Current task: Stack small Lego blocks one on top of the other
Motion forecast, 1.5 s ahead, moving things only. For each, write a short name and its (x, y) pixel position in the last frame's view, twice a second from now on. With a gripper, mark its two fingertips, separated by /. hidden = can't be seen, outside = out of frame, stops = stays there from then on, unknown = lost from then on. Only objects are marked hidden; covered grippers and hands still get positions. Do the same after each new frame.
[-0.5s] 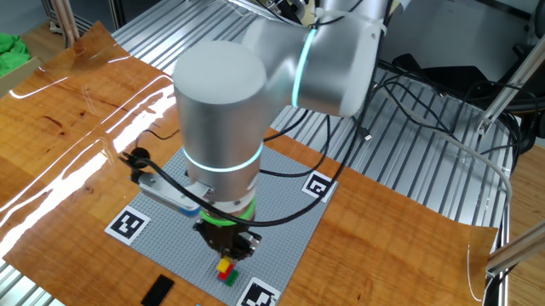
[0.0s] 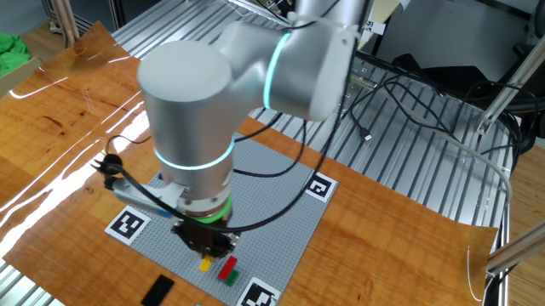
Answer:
yellow Lego brick: (206, 263) (203, 258) (197, 257) (197, 257)
gripper: (213, 259)/(207, 256) (211, 251)/(205, 249) (214, 252)/(201, 246) (225, 250)/(190, 237)

